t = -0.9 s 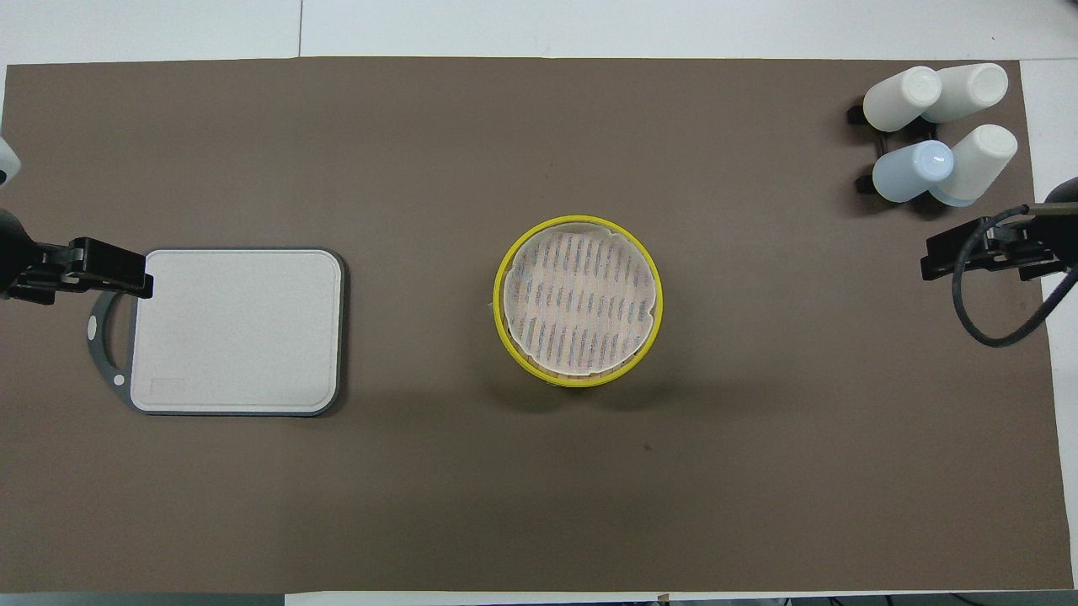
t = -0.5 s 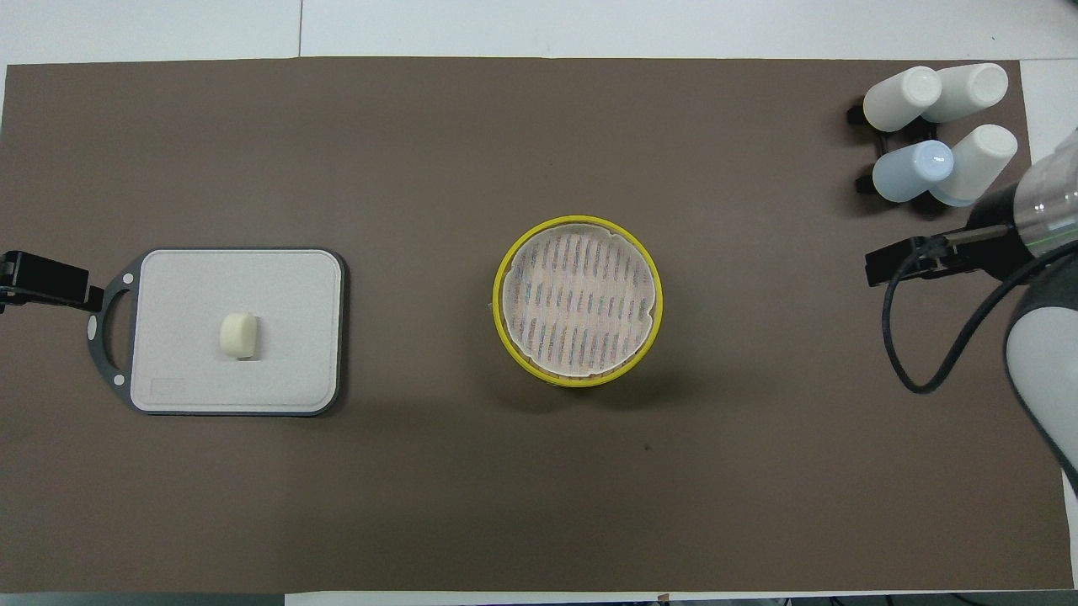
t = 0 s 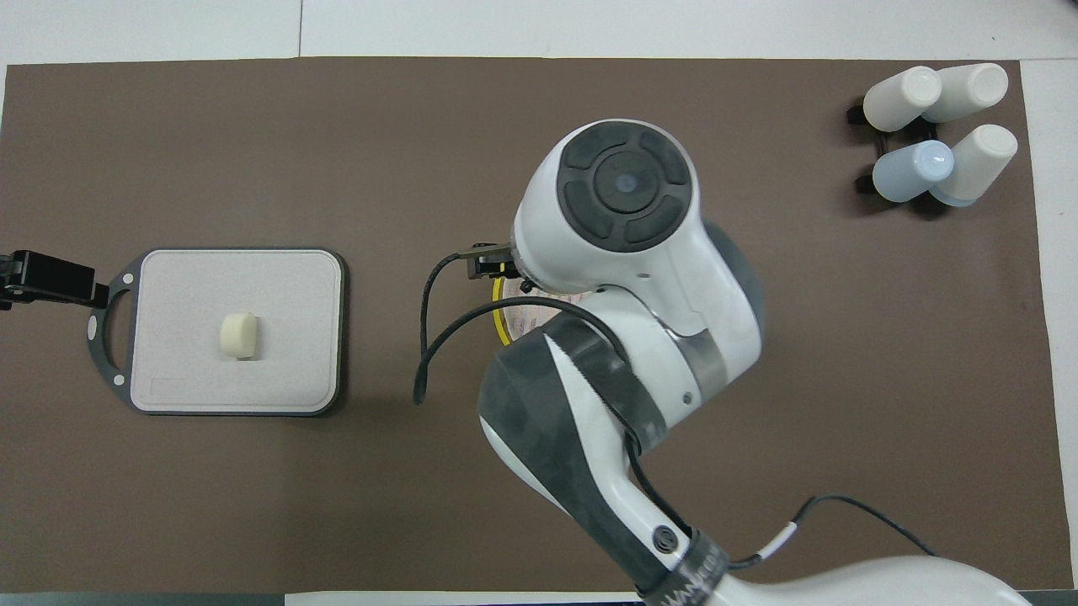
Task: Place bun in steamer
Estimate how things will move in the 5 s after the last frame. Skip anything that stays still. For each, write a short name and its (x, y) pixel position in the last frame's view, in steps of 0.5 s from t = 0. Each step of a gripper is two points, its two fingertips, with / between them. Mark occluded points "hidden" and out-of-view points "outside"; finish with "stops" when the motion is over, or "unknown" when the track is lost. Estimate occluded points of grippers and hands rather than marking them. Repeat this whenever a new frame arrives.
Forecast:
small white bun: (239, 335) (239, 335) (239, 335) (239, 334) (228, 314) (332, 286) (473, 264) hidden hidden (566, 315) hidden
yellow-rimmed steamer lid with white liner: (578, 300) (578, 300) (578, 300) (593, 296) (828, 248) (966, 223) (981, 226) (978, 230) (956, 234) (830, 249) (655, 272)
robot's left gripper: (96, 296)/(7, 300) (191, 326)/(122, 327) (250, 336)/(190, 331) (260, 332)/(212, 325) (243, 330)/(228, 328) (320, 244)/(302, 248) (541, 276)/(523, 280) (568, 303)/(549, 307) (578, 294)/(520, 308) (393, 263)/(319, 287) (138, 294)/(53, 302)
robot's right gripper: (575, 261)/(497, 267) (528, 292)/(460, 295) (502, 317)/(472, 319) (502, 314)/(496, 315) (714, 258)/(708, 260) (871, 262)/(865, 264) (878, 268)/(872, 271) (878, 270)/(872, 272) (873, 271)/(867, 274) (779, 256)/(773, 258) (546, 290)/(540, 291)

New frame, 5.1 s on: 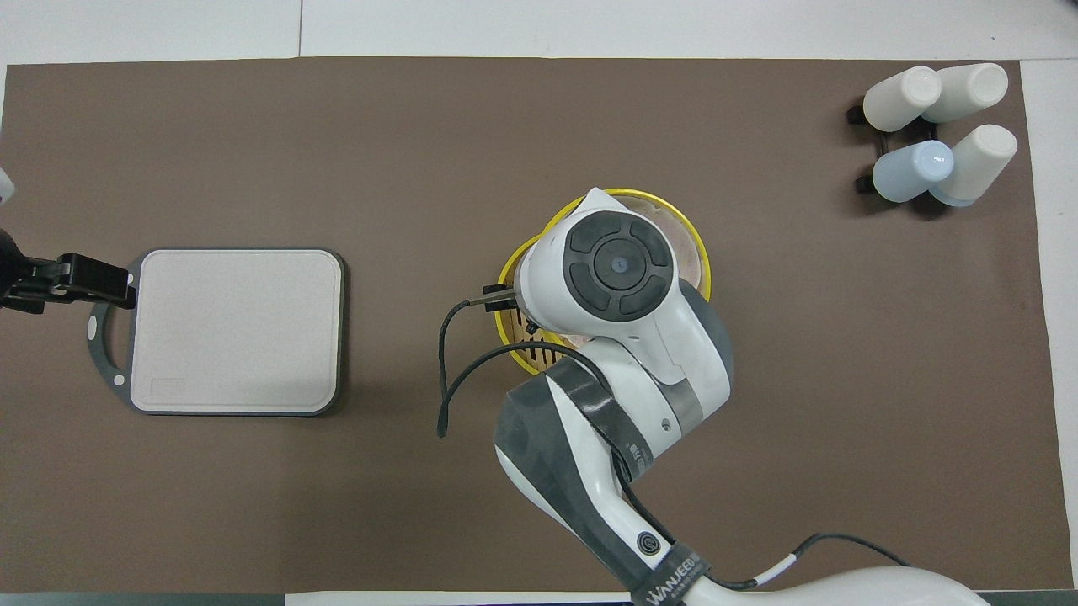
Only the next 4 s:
yellow-rimmed steamer lid with white liner: (622, 278) (590, 309) (579, 303) stops
robot's right gripper: (536, 293)/(530, 294) (510, 323)/(505, 323) (500, 315)/(495, 316) (497, 311)/(491, 312) (503, 311)/(486, 313) (608, 261)/(535, 260) (932, 270)/(844, 276) (974, 276)/(881, 294) (1019, 261)/(926, 270)

